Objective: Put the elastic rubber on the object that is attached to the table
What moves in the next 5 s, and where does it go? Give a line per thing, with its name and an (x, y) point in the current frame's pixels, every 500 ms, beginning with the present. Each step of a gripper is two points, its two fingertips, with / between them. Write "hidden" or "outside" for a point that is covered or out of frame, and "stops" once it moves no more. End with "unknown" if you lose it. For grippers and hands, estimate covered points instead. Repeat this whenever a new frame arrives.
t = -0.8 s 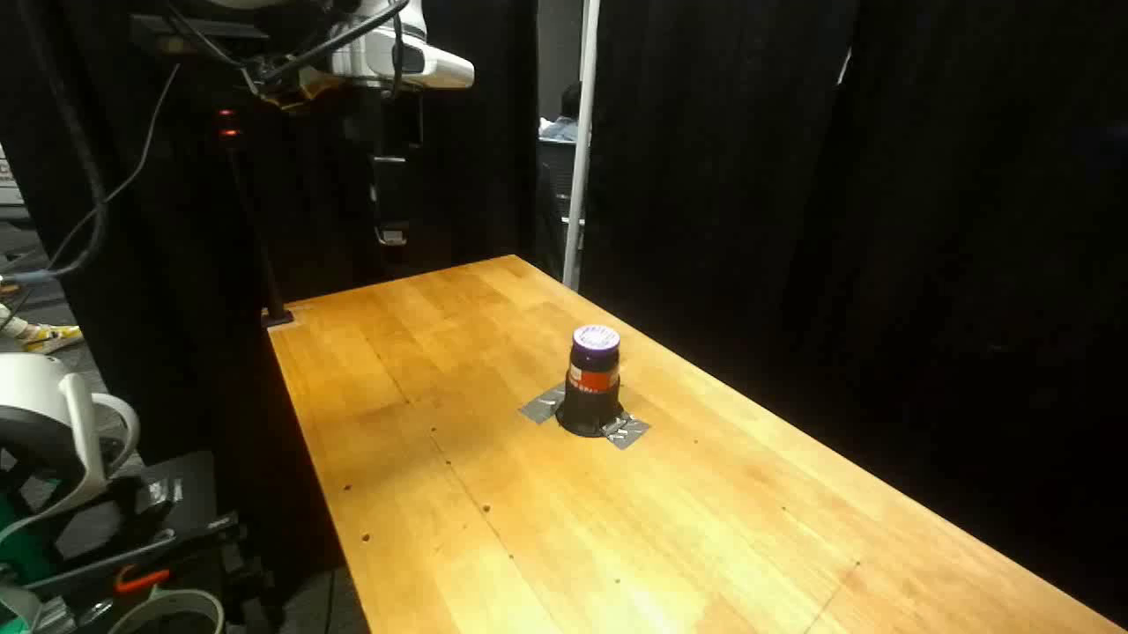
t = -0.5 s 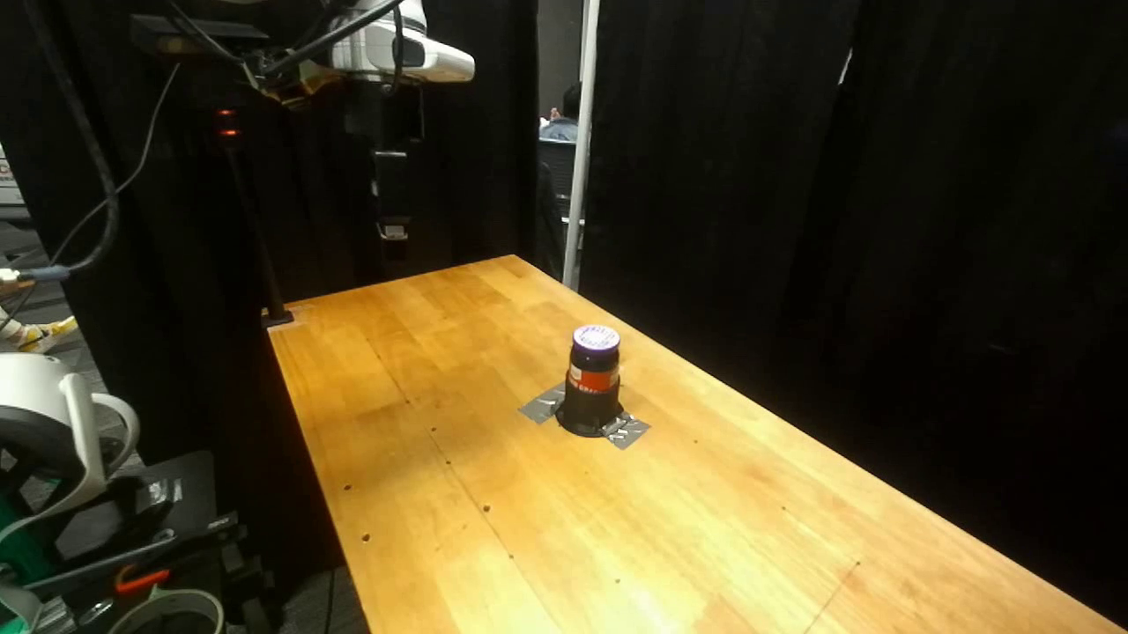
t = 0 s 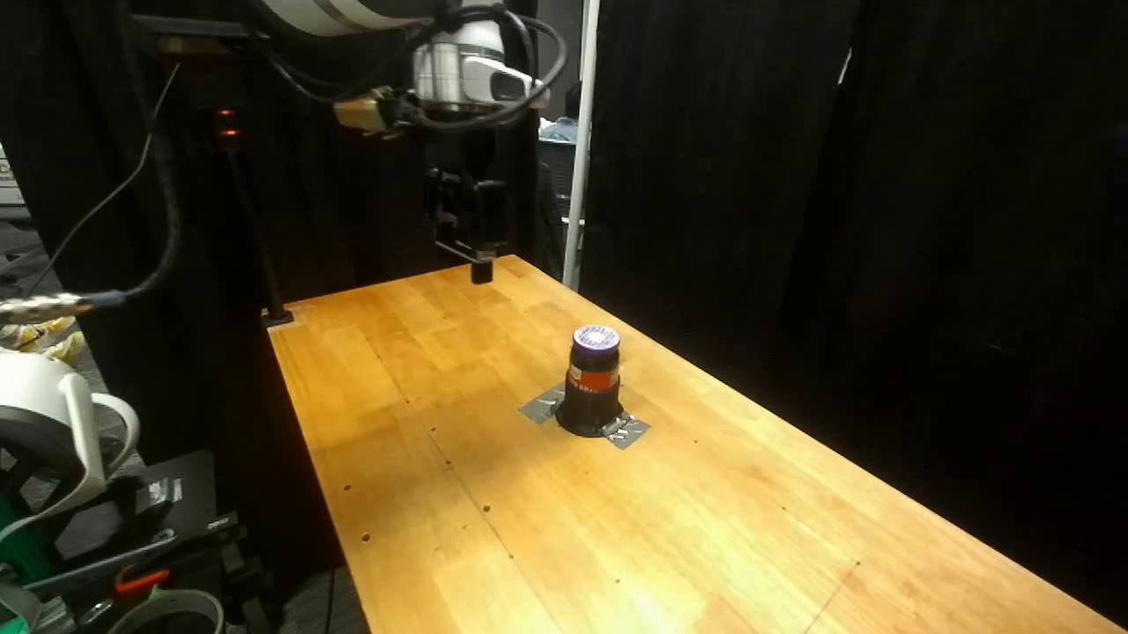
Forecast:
thin elastic rubber band: (463, 252) (532, 271) (586, 293) (616, 315) (624, 333) (611, 340) (602, 347) (592, 356) (585, 363) (579, 361) (573, 357)
gripper: (481, 280)/(449, 260) (578, 297)/(534, 269) (604, 322)/(563, 292) (640, 336)/(593, 316) (646, 361)/(598, 339) (634, 365)/(583, 342) (626, 371)/(574, 348) (617, 378)/(564, 353) (608, 385)/(554, 363) (582, 384)/(557, 377) (548, 378)/(542, 377)

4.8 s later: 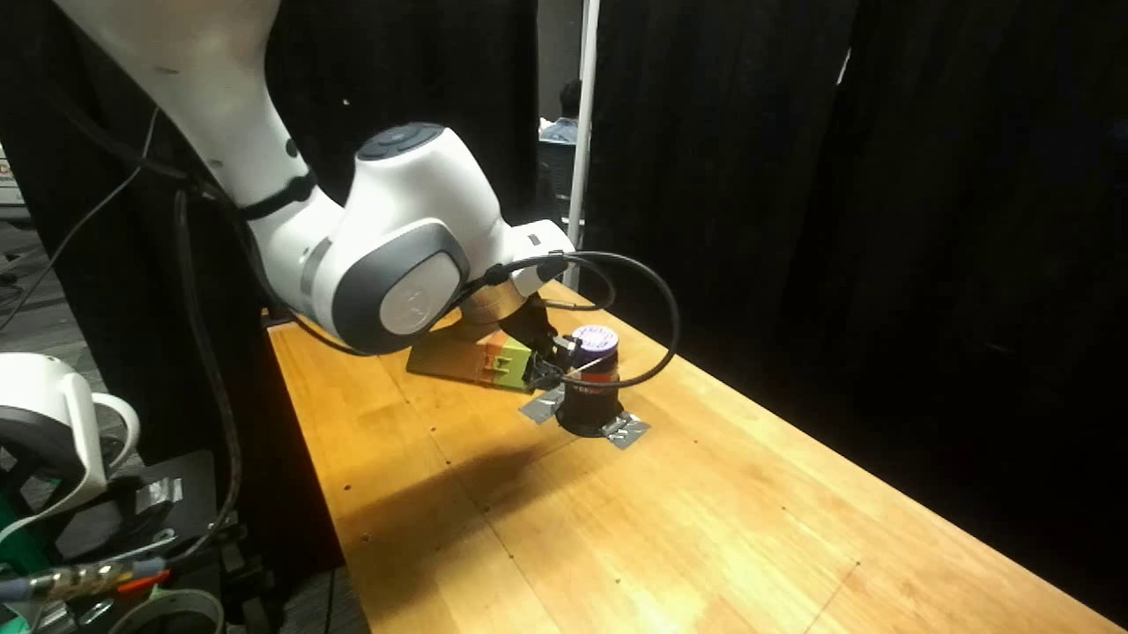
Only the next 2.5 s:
thin elastic rubber band: (576, 358) (569, 356) (562, 354) (572, 331) (617, 323) (666, 377)
gripper: (555, 381)/(549, 380) (550, 366)/(541, 366) (554, 354)/(547, 356) (568, 344)/(563, 345) (637, 338)/(600, 336) (664, 428)/(594, 410)

